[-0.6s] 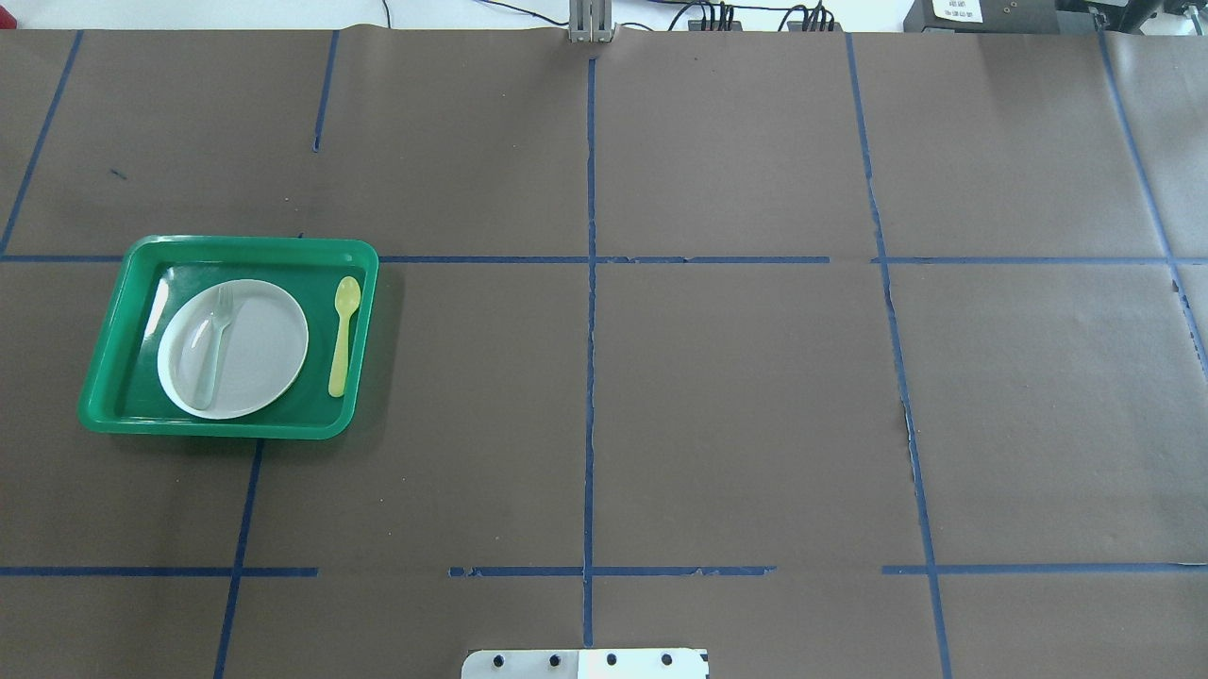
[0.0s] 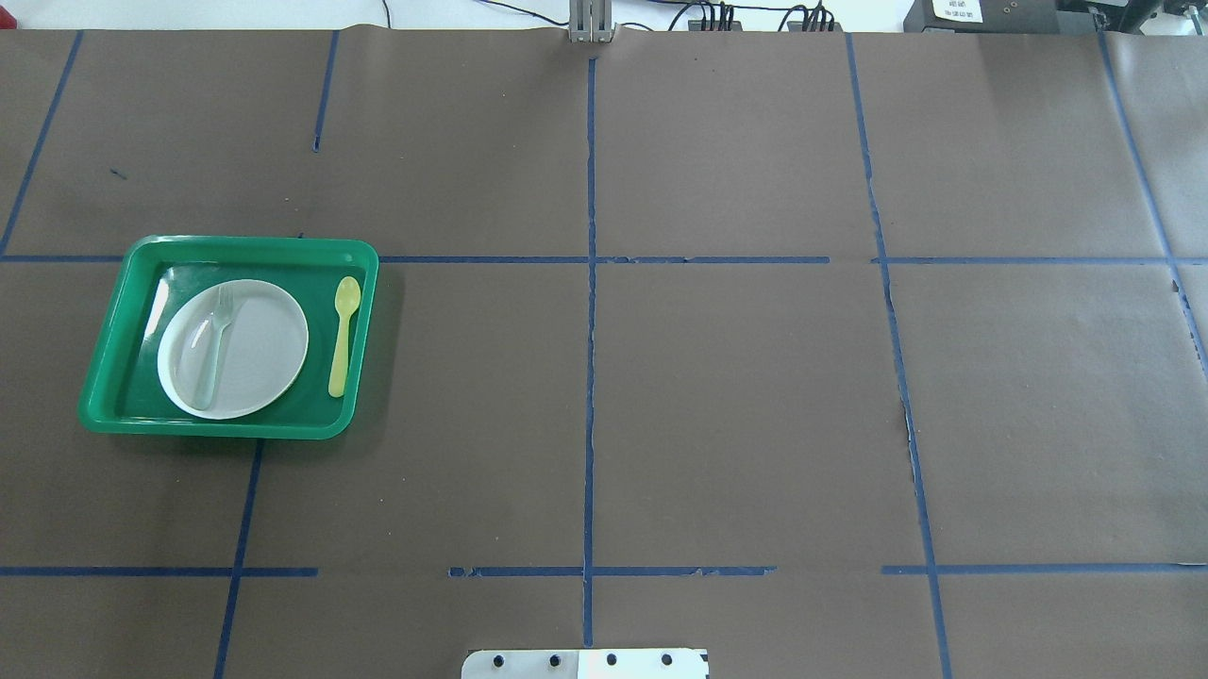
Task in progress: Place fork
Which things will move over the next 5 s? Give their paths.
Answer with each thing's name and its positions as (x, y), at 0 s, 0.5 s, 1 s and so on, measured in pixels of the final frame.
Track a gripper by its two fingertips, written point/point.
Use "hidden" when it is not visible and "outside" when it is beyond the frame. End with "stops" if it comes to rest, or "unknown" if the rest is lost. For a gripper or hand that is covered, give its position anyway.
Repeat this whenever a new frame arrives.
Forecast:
pale green plastic fork: (215, 347) (215, 347) (215, 347) (215, 347) (215, 347) (215, 347) (214, 344) (195, 339) (166, 332) (139, 327) (149, 331)
robot's left gripper: outside outside outside/(72, 250) (145, 297)/(214, 298) (183, 338)/(248, 339) (199, 344)/(248, 345) (215, 344)/(238, 345) (222, 343)/(228, 343) (201, 338)/(207, 338) (146, 323)/(152, 324) (133, 322)/(143, 323)

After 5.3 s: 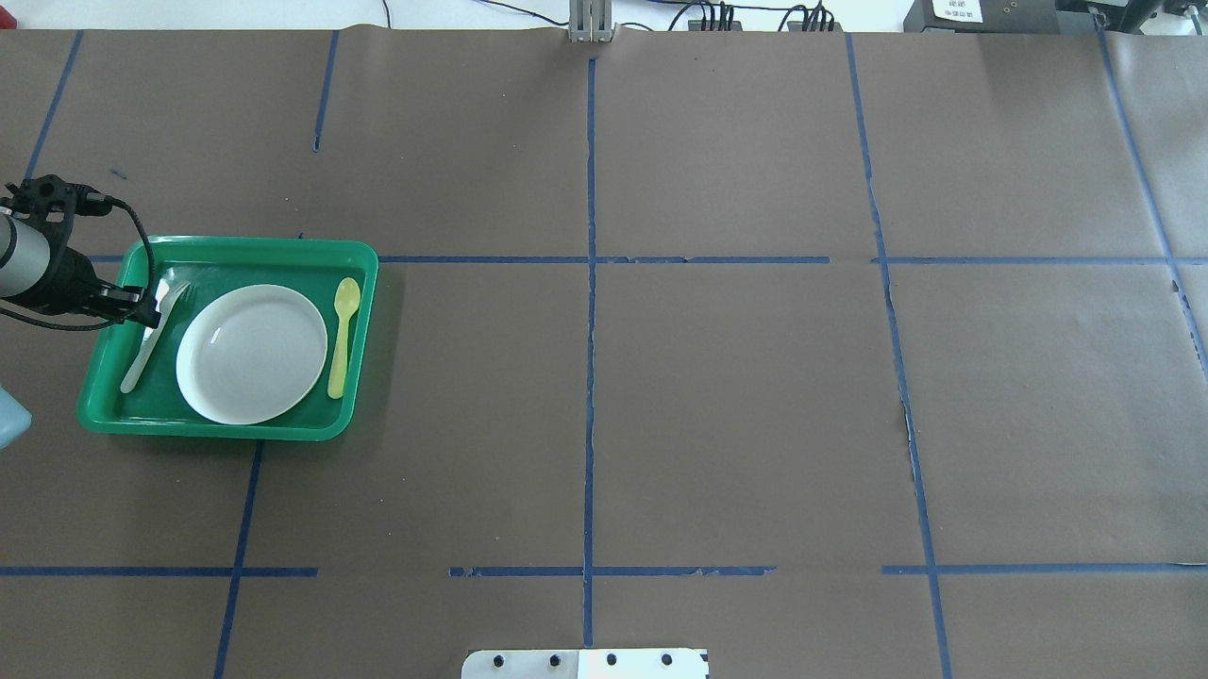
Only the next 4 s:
robot's left gripper: (127, 319)/(152, 322) (64, 261)/(132, 268) outside outside outside outside outside stops

